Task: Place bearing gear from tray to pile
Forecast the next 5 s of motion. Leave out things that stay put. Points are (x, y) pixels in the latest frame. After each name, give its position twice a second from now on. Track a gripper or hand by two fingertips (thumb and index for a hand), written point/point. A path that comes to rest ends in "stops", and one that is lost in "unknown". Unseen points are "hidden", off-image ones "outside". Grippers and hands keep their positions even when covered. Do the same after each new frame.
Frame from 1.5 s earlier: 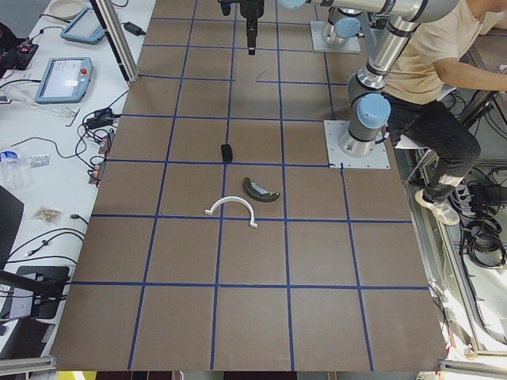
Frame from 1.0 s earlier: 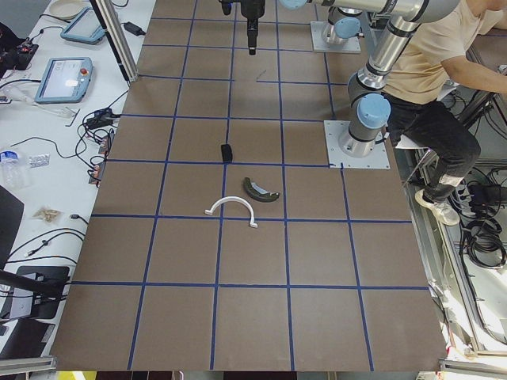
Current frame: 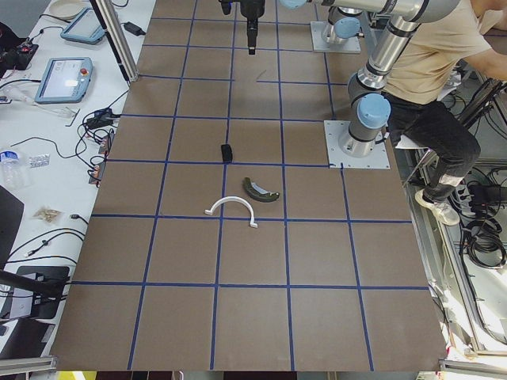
reacher stick with green handle: hidden hidden hidden hidden hidden hidden hidden hidden (490, 89) (495, 91) (501, 93)
hand on the left: outside outside outside outside outside outside outside outside (477, 84)/(477, 93) (486, 87)/(486, 97) (496, 90)/(496, 100)

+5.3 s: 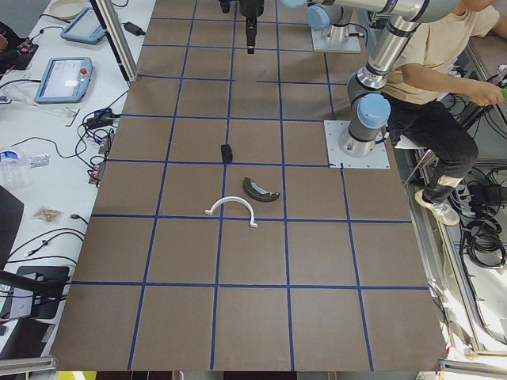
small black bearing gear: hidden hidden hidden hidden hidden hidden hidden (235, 51) (240, 71) (244, 82) (246, 86)
reacher stick with green handle: (504, 94) hidden hidden hidden (421, 144) (420, 142) stops
hand on the left: (501, 91)/(501, 101) outside outside outside (436, 95)/(429, 102) (434, 102)/(428, 107) (432, 110)/(426, 113) stops
hand on the right: outside outside (466, 47)/(464, 55) (457, 71)/(456, 78) (448, 94)/(448, 101) (451, 71)/(454, 72) (456, 40)/(462, 35) (454, 38)/(462, 32) (453, 37)/(462, 31) (452, 39)/(461, 33) (448, 43)/(458, 38)
robot's right gripper: outside outside outside outside outside outside (227, 17)/(227, 15) (234, 47)/(235, 45) (242, 76)/(243, 73) (247, 87)/(247, 84) (242, 84)/(246, 75)

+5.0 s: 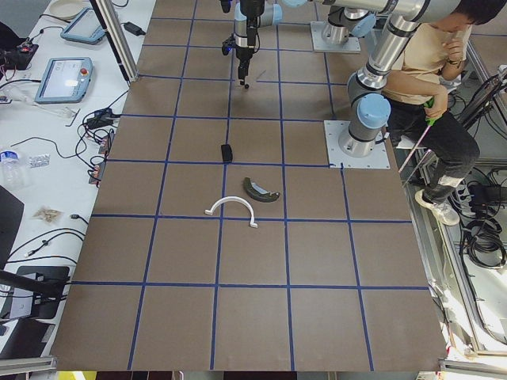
small black bearing gear: (246, 86) (246, 86) (246, 86) (246, 86) (246, 86) (246, 87) (246, 87) (246, 89) (243, 101) (241, 114) (243, 138)
reacher stick with green handle: (418, 139) (418, 139) (418, 139) (418, 139) (418, 139) (419, 139) (420, 139) (421, 139) (424, 132) (426, 127) (425, 132)
hand on the left: (432, 112)/(426, 116) (432, 112)/(426, 116) (432, 112)/(427, 116) (433, 112)/(427, 116) (431, 112)/(426, 116) (433, 110)/(428, 113) (436, 107)/(430, 111) (438, 104)/(433, 108) (443, 95)/(437, 104) (446, 86)/(441, 100) (444, 85)/(439, 99)
hand on the right: (448, 44)/(458, 38) (446, 40)/(457, 34) (444, 37)/(455, 31) (442, 33)/(454, 27) (443, 34)/(457, 27) (444, 57)/(452, 55) (444, 85)/(446, 88) (444, 109)/(440, 117) (445, 96)/(440, 106) (446, 86)/(440, 96) (444, 90)/(439, 100)
robot's left gripper: (251, 54)/(252, 38) (253, 58)/(253, 42) (247, 85)/(247, 69) (250, 104)/(249, 89) (250, 94)/(248, 80) (248, 94)/(246, 80) (248, 95)/(247, 86) (246, 91)/(246, 88) (240, 92)/(240, 90) (242, 119)/(242, 117) (246, 149)/(246, 147)
robot's right gripper: (243, 85)/(246, 77) (238, 59)/(241, 49) (234, 23)/(235, 14) (236, 1)/outside outside outside outside outside outside outside outside

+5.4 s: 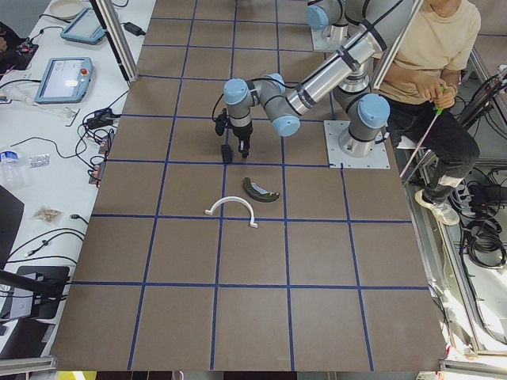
small black bearing gear: hidden hidden hidden hidden hidden hidden hidden (238, 63) (241, 71) (246, 83) (244, 85)
hand on the left: (442, 85)/(437, 98) (442, 87)/(436, 99) (442, 88)/(434, 101) (432, 98)/(424, 110) (412, 120)/(407, 128) (404, 129)/(399, 135) stops
hand on the right: (443, 93)/(437, 103) (441, 94)/(435, 105) (439, 95)/(432, 106) (441, 94)/(433, 104) (444, 96)/(437, 106) (447, 97)/(440, 106) (450, 97)/(445, 107) (453, 98)/(449, 107) (451, 100)/(448, 109) (447, 104)/(443, 112) (446, 107)/(442, 114)
robot's left gripper: (247, 154)/(247, 151) (245, 159)/(248, 143) (236, 133)/(237, 117) (241, 81)/(241, 65) (246, 62)/(246, 46) (241, 61)/(241, 44) stops
robot's right gripper: outside outside outside outside outside outside (234, 17)/(233, 15) (236, 49)/(237, 47) (243, 78)/(244, 75) (247, 85)/(248, 82) (242, 77)/(244, 68)

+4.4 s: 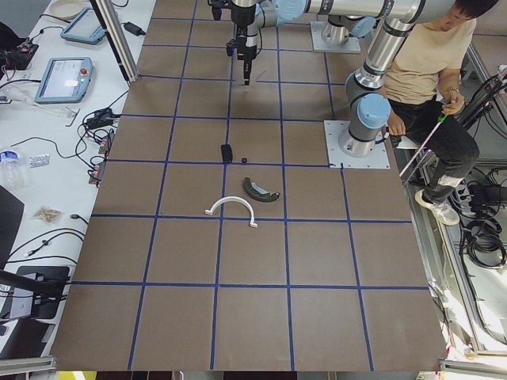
small black bearing gear: (246, 83) (245, 85) (243, 87) (243, 87) (243, 87) (243, 87) (243, 87) (243, 87) (243, 88) (243, 83) (242, 99)
robot's left gripper: (240, 60)/(241, 43) (240, 60)/(241, 43) (240, 61)/(240, 44) (239, 64)/(239, 48) (241, 67)/(241, 51) (253, 79)/(251, 66) (249, 89)/(247, 76) (244, 95)/(243, 82) (243, 92)/(242, 86) (241, 87)/(241, 84) (242, 93)/(241, 90)
robot's right gripper: (247, 85)/(248, 82) (243, 80)/(245, 71) (239, 51)/(240, 41) (241, 16)/(242, 7) outside outside stops

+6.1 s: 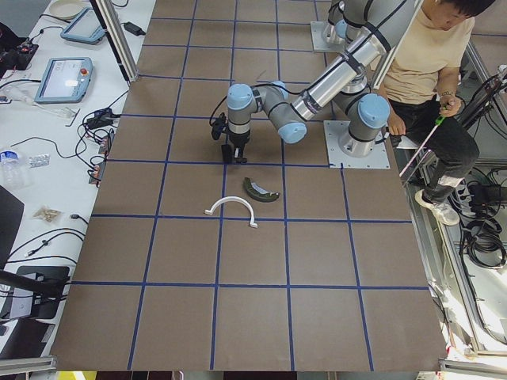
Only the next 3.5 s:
reacher stick with green handle: (424, 144) (426, 148) (427, 151) (429, 156) (429, 155) (427, 154) (425, 152) (422, 150)
hand on the right: (444, 107)/(440, 115) (444, 108)/(442, 116) (445, 109)/(444, 117) (445, 111)/(445, 119) (444, 111)/(446, 119) (443, 113)/(444, 121) (439, 114)/(440, 123) (436, 116)/(436, 125)
robot's left gripper: (239, 163)/(240, 159) (241, 167)/(242, 162) (239, 168)/(242, 155) (233, 155)/(236, 137) (228, 90)/(229, 73) (234, 62)/(235, 47) stops

